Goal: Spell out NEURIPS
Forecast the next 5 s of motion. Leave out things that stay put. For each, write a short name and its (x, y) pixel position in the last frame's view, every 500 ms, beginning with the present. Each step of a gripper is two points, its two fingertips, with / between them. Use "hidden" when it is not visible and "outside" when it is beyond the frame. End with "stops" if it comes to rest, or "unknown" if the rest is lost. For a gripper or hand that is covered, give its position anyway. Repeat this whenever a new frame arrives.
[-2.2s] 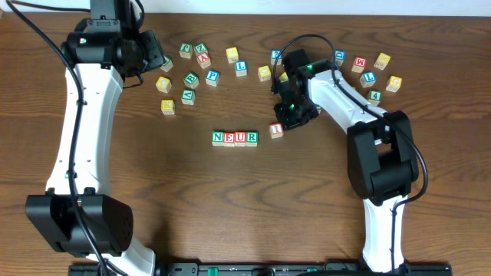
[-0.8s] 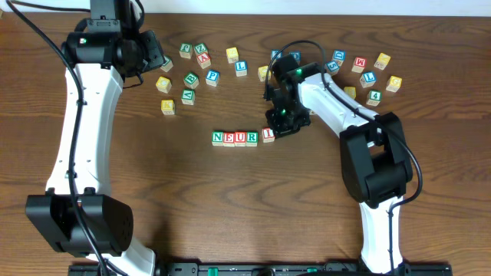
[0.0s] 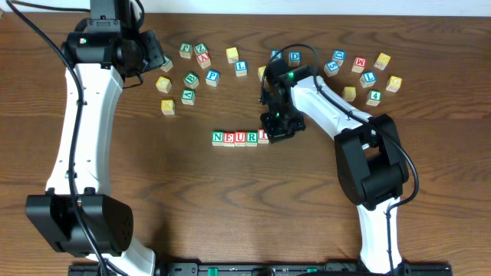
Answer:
robot's right gripper: (273, 141)/(274, 141) (277, 122)/(279, 122) (264, 119)/(266, 119) (263, 120)/(266, 119) (263, 120)/(266, 119) (263, 120)/(266, 120) (258, 127)/(259, 127) (259, 128)/(261, 128) (260, 122)/(264, 121) (274, 129)/(280, 129) (274, 136)/(279, 135)

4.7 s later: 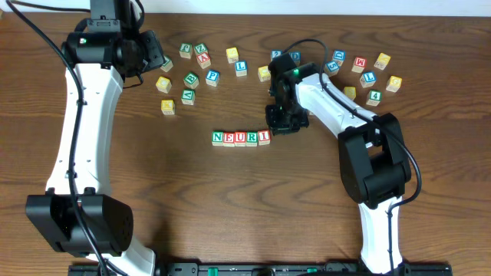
robot's left gripper: (149, 54)/(158, 51) (149, 54)/(158, 51) (149, 54)/(158, 51) (149, 54)/(158, 51) (149, 54)/(158, 51) (151, 53)/(165, 50) (171, 32)/(194, 31) (193, 52)/(214, 53) (209, 55)/(230, 60) (211, 68)/(231, 73) (215, 73)/(225, 76)
robot's right gripper: (275, 133)/(280, 133) (273, 137)/(278, 136) (272, 138)/(277, 138) (268, 141)/(273, 141) (270, 140)/(274, 140) (268, 95)/(287, 94) (297, 71)/(324, 72) (301, 74)/(330, 75) (302, 74)/(332, 74) (305, 75)/(336, 75) (305, 75)/(336, 75)

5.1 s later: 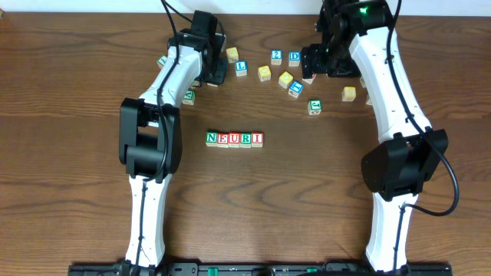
blue P block: (213, 77) (213, 77) (205, 61) (234, 86) (268, 115) hidden hidden hidden hidden (271, 138) (271, 138)
robot's left gripper: (215, 74)/(224, 76) (216, 74)/(223, 76) (209, 50)/(218, 51) (236, 82)/(245, 82) (275, 114)/(285, 115) (278, 128)/(287, 128) (277, 133)/(286, 133) (275, 137)/(284, 137) (274, 136)/(288, 136) (274, 118)/(291, 119) (217, 79)/(236, 77)
robot's right gripper: (305, 75)/(336, 75) (304, 75)/(336, 74) (306, 70)/(338, 70) (334, 64)/(367, 68) (339, 64)/(371, 68) stops

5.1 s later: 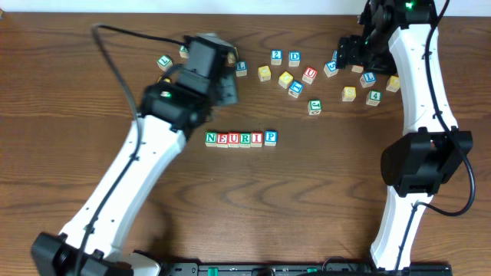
robot's left gripper: (207, 78)/(226, 75) (152, 76)/(171, 70) (119, 77)/(137, 69) stops
robot's right gripper: (337, 66)/(371, 70) (329, 66)/(362, 70) (319, 65)/(352, 67) (307, 60)/(337, 63) (291, 56)/(322, 58) (275, 59)/(306, 59) (270, 67)/(302, 65) (332, 66)/(366, 69) (348, 82)/(378, 86) (344, 89)/(370, 91) (344, 97)/(364, 98)

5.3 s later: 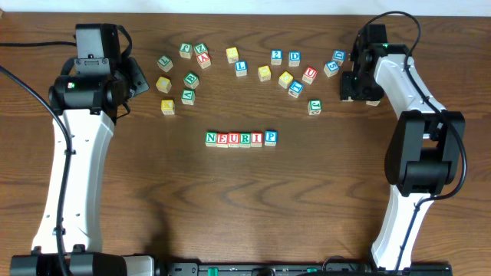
yellow S block: (349, 94) (349, 94) (349, 94) (349, 92) (350, 86) (320, 112) (295, 135) (288, 143) stops
robot's right gripper: (344, 95)/(362, 96) (345, 95)/(357, 96) (345, 91)/(355, 92) (347, 93)/(354, 93) (351, 81)/(359, 81) (313, 109)/(320, 109) (290, 136)/(297, 136) (285, 142)/(292, 142) (285, 143)/(292, 143) (284, 139)/(291, 139) (283, 138)/(291, 138)

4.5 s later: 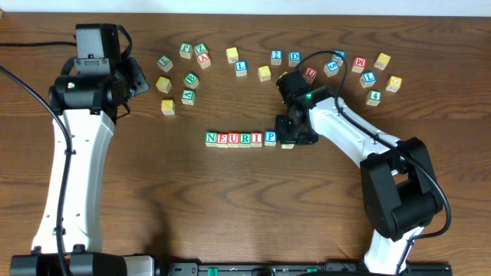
robot's right gripper: (284, 139)/(291, 139) (283, 138)/(291, 138) (281, 139)/(295, 140) (278, 118)/(287, 118) (272, 123)/(275, 123) (274, 125)/(275, 125) (273, 127)/(275, 127) (272, 129)/(273, 129) (275, 128)/(277, 128) (280, 124)/(280, 124) (278, 141)/(278, 141)

